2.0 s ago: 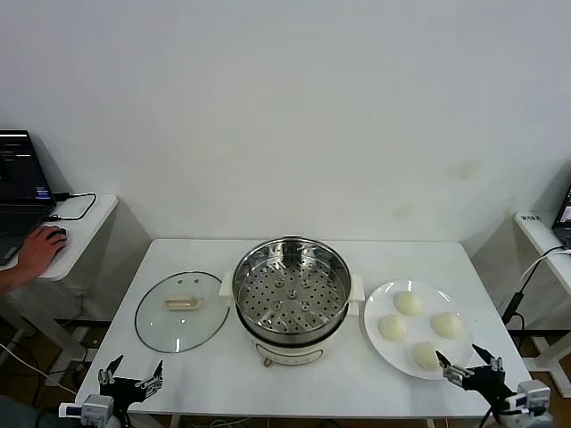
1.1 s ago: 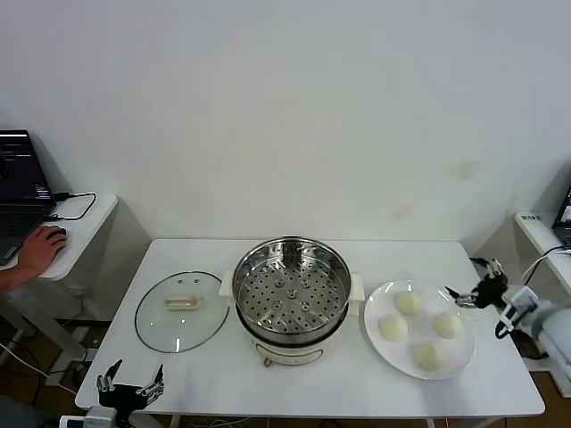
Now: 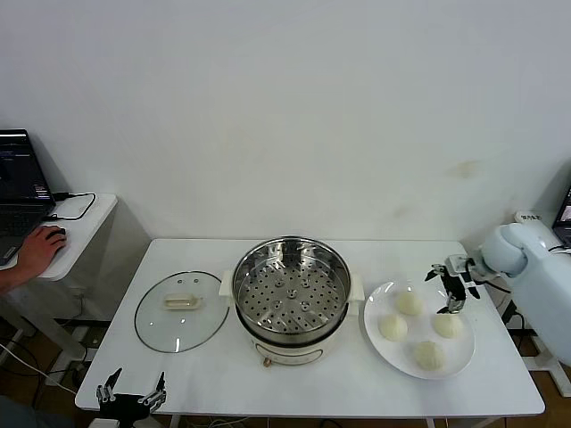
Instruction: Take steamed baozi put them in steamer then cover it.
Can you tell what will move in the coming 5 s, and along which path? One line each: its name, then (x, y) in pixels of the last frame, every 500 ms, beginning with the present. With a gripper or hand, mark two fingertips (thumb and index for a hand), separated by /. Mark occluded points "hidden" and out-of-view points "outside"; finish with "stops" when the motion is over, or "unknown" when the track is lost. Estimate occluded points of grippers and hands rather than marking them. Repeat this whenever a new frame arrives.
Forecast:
white baozi: (409, 302) (409, 302) (409, 302) (409, 301) (408, 297) (401, 275) (369, 237) (338, 238) (306, 239) (292, 245) (289, 256)
robot's left gripper: (121, 368)/(162, 372) (122, 374)/(163, 378) (122, 377)/(163, 380) (124, 377)/(164, 381) (126, 377)/(166, 381) (124, 371)/(165, 375) (116, 364)/(157, 368) (110, 371)/(152, 374) (114, 376)/(156, 380) (116, 381)/(157, 384) (118, 383)/(159, 386)
robot's right gripper: (423, 283)/(433, 314) (412, 286)/(421, 315) (408, 290)/(418, 318) (407, 292)/(414, 315) (410, 288)/(416, 309) (395, 252)/(402, 273) (345, 214)/(357, 234) (299, 218)/(320, 233) (285, 235)/(309, 240) (276, 251)/(300, 254) (276, 260)/(300, 264)

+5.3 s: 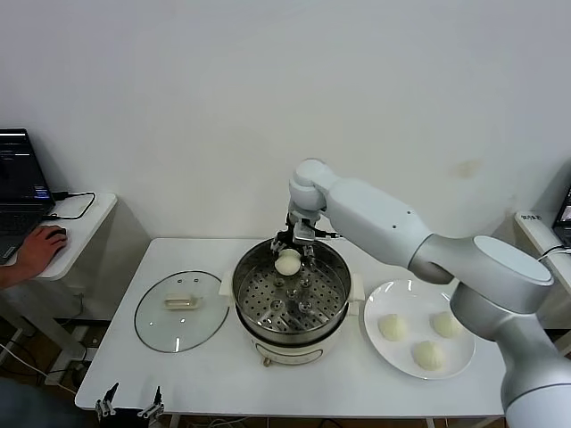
robot's left gripper: (118, 383)/(159, 386) (119, 382)/(160, 385) (123, 378)/(164, 382) (130, 375)/(171, 380) (130, 379)/(170, 383) (131, 380)/(171, 385) stops
robot's right gripper: (279, 263)/(302, 267) (272, 257)/(304, 266) (307, 228)/(335, 252) (384, 237)/(399, 268) (395, 270)/(406, 301) (398, 301)/(407, 332) (396, 312)/(404, 343) (394, 312)/(401, 343) (393, 312)/(400, 343) (396, 315)/(402, 345) (396, 319)/(401, 340)

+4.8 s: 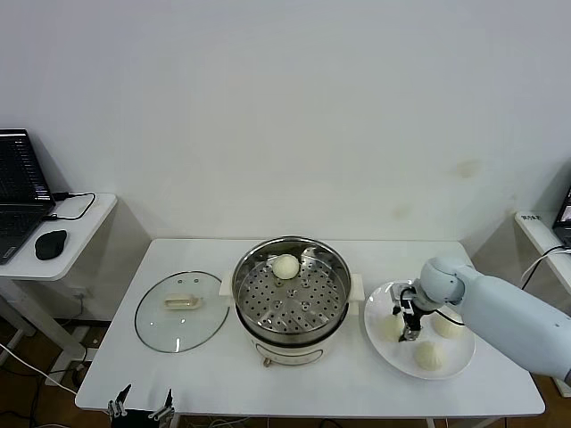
white baozi: (393, 327) (393, 323) (398, 290) (365, 259) (313, 262) (273, 280) (269, 284) (264, 287) stops
human hand: outside outside outside outside outside outside outside outside outside (9, 238)/(26, 228) (21, 243)/(32, 232)
robot's left gripper: (130, 385)/(170, 389) (133, 383)/(173, 388) (133, 372)/(172, 377) (128, 356)/(169, 361) (124, 344)/(166, 348) (128, 340)/(169, 343) (130, 341)/(171, 344) (131, 342)/(173, 345) (139, 350)/(179, 354) (141, 356)/(182, 360) (137, 366)/(177, 371)
robot's right gripper: (396, 318)/(401, 342) (401, 312)/(404, 333) (406, 272)/(410, 294) (362, 244)/(365, 266) (305, 256)/(308, 278) (276, 274)/(279, 295) (267, 280)/(268, 301) (273, 266)/(276, 296) (333, 247)/(341, 280) (405, 286)/(419, 321) (428, 324)/(445, 358)

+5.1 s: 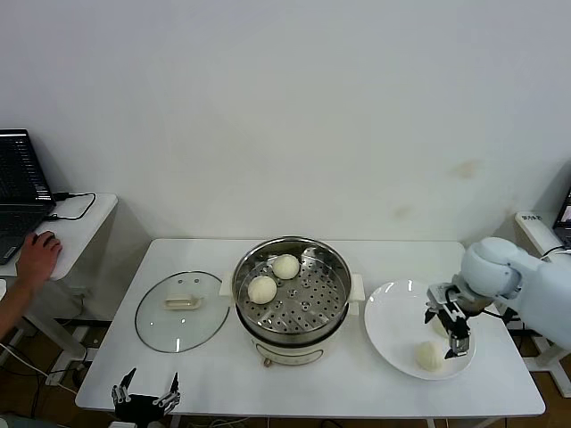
white baozi: (428, 356) (428, 356) (428, 356) (429, 354) (429, 351) (425, 337) (392, 275) (333, 240) (308, 260) (296, 290) (289, 311)
robot's right gripper: (430, 327)/(448, 361) (433, 336)/(449, 369) (428, 339)/(442, 372) (427, 341)/(440, 374) (428, 345)/(437, 370) (429, 332)/(435, 354) (385, 259)/(393, 280) (320, 228)/(337, 246) (295, 255)/(318, 265) (284, 292)/(309, 295) (278, 314)/(303, 315)

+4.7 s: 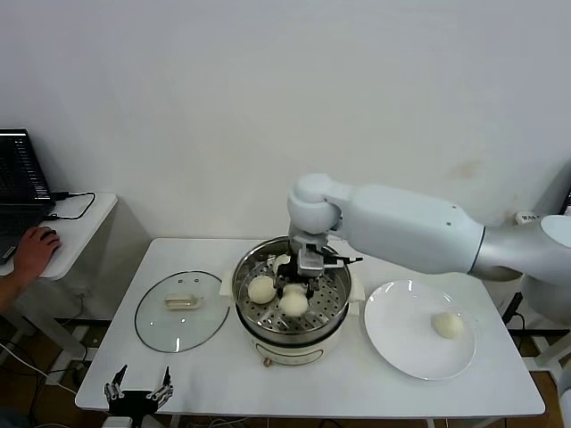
white baozi: (294, 302) (286, 317) stops
robot's left gripper: (127, 365)/(168, 367) (128, 364)/(169, 366) (132, 362)/(173, 364) (137, 361)/(177, 364) (141, 363)/(182, 366) (138, 365)/(179, 369) stops
robot's right gripper: (282, 303)/(307, 305) (276, 318)/(300, 318) (267, 304)/(305, 310) (310, 253)/(337, 280) (399, 249)/(413, 282) (431, 275)/(440, 306) (438, 295)/(446, 326) (445, 304)/(453, 334) (445, 311)/(454, 341) (445, 313)/(453, 342) (446, 311)/(452, 334)

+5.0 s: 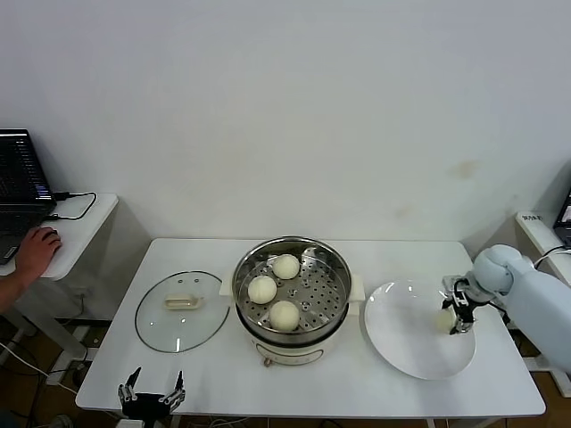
white baozi: (448, 320) (412, 291) (376, 262) (343, 250) (325, 269) (316, 282) (318, 286) stops
human hand: (23, 238)/(38, 226) outside outside outside outside (9, 228)/(1, 224) (12, 228)/(3, 222) stops
robot's left gripper: (141, 367)/(181, 371) (139, 359)/(179, 362) (138, 347)/(180, 350) (133, 338)/(176, 341) (133, 335)/(176, 338) (134, 335)/(177, 338) (135, 335)/(178, 337) (142, 326)/(185, 330) (149, 319)/(191, 323) (151, 310)/(192, 316) (155, 292)/(181, 312)
robot's right gripper: (446, 311)/(452, 334) (437, 281)/(443, 305) (382, 245)/(389, 270) (337, 241)/(345, 265) (317, 266)/(326, 289) (315, 274)/(323, 297) (316, 266)/(325, 296) (324, 228)/(327, 262) (361, 170)/(339, 197) (435, 211)/(402, 218) (469, 275)/(434, 273)

